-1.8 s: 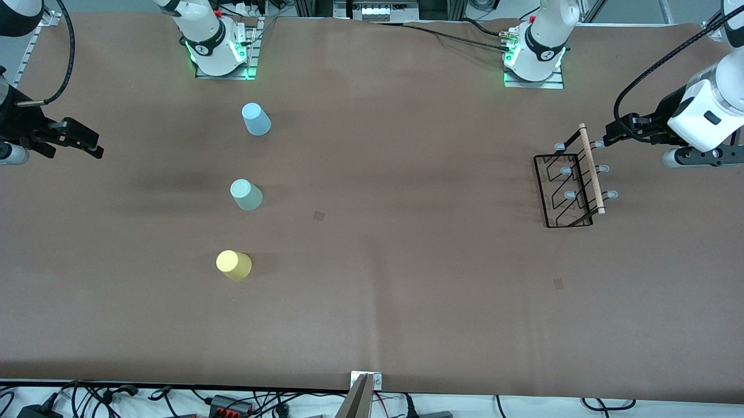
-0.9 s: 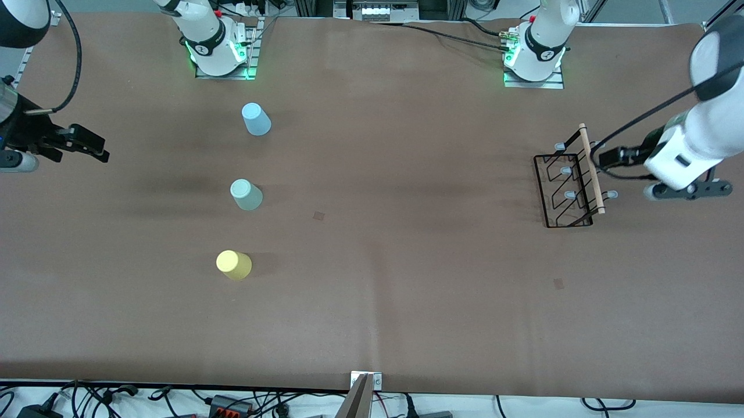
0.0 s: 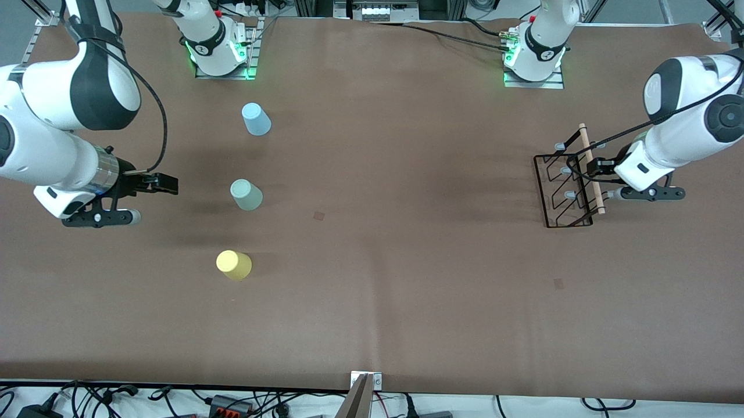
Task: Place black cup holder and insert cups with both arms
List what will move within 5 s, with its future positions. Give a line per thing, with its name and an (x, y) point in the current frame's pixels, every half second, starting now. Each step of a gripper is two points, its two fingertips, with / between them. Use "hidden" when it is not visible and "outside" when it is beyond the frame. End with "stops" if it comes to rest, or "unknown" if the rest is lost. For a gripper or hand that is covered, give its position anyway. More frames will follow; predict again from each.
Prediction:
black wire cup holder with wooden handle: (573, 182) (573, 182) (574, 181) (566, 180) (558, 179) (485, 175) (425, 166) (409, 168) (395, 171) (384, 173) (382, 174)
pale green cup: (245, 194) (245, 194) (245, 194) (245, 194) (245, 194) (245, 194) (245, 194) (245, 194) (242, 195) (244, 194) (262, 185)
robot's left gripper: (591, 175)/(619, 175) (590, 174)/(611, 173) (590, 172)/(605, 172) (592, 170)/(598, 170) (571, 168)/(577, 169) (499, 164)/(505, 165) (426, 152)/(432, 152) (409, 159)/(415, 160) (392, 163)/(397, 164) (379, 166)/(385, 166) (370, 168)/(387, 168)
robot's right gripper: (136, 192)/(175, 191) (138, 195)/(177, 193) (176, 192)/(212, 188) (202, 194)/(236, 193) (211, 193)/(243, 194) (224, 191)/(254, 193) (227, 189)/(257, 191) (228, 189)/(256, 191) (231, 191)/(252, 193) (219, 193)/(243, 193) (222, 193)/(245, 194)

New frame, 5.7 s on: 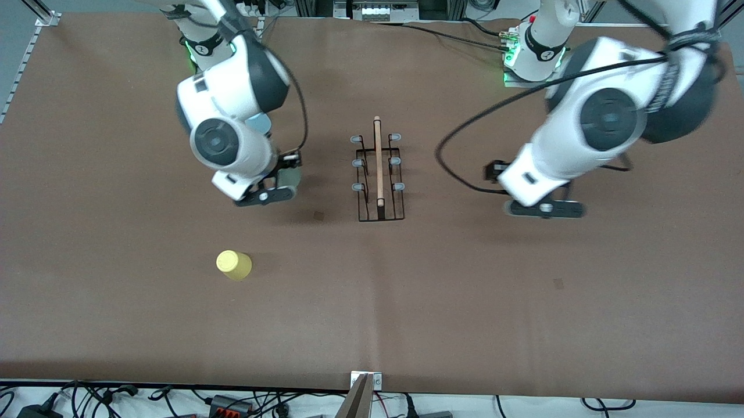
pale green cup: (286, 172) hidden hidden hidden hidden hidden (363, 149) stops
robot's left gripper: (493, 178)/(535, 180) (596, 161)/(641, 158) (602, 167)/(647, 164) (607, 171)/(651, 167) (606, 171)/(649, 167) (605, 171)/(648, 168) (605, 171)/(648, 168) (605, 171)/(648, 168) (606, 171)/(649, 168) stops
robot's right gripper: (266, 169)/(290, 166) (321, 137)/(345, 133) (339, 132)/(362, 129) (343, 130)/(366, 127) (343, 133)/(365, 130) (344, 138)/(372, 135) (301, 172)/(335, 178) (208, 227)/(239, 239) (203, 254)/(235, 261) (207, 257)/(239, 263) (210, 259)/(242, 264)

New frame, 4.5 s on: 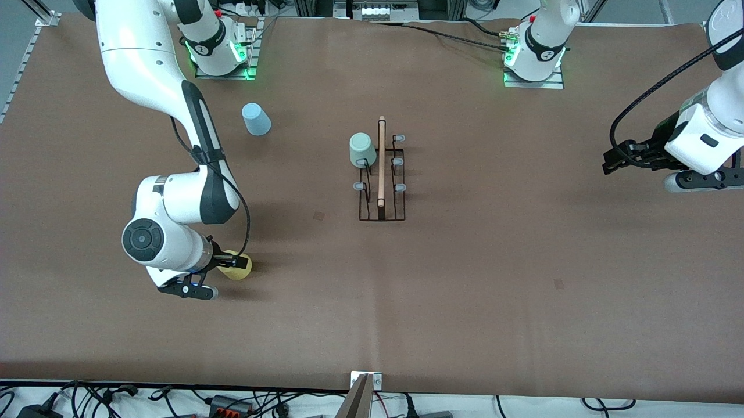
yellow cup: (234, 265) (233, 265) (255, 249) (292, 222) (329, 195) (355, 189) (364, 185) stops
robot's right gripper: (208, 258)/(240, 264) (212, 259)/(241, 263) (218, 260)/(240, 262) (248, 232)/(272, 231) (314, 190)/(340, 188) (337, 185)/(362, 183) (349, 181)/(373, 178) (348, 184)/(371, 181) (340, 184)/(374, 181) (270, 199)/(311, 198) (208, 215)/(250, 217)

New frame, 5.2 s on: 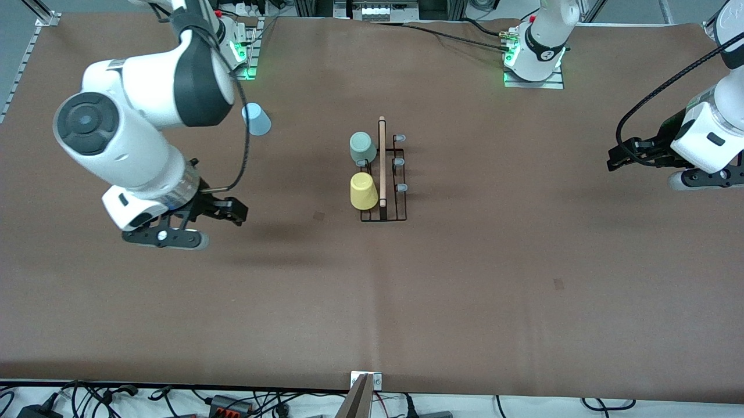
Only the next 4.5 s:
robot's right gripper: (195, 218)/(237, 222) (141, 222)/(183, 227) (61, 208)/(102, 213) (47, 198)/(92, 200) (56, 170)/(100, 172) (59, 154)/(103, 155) stops

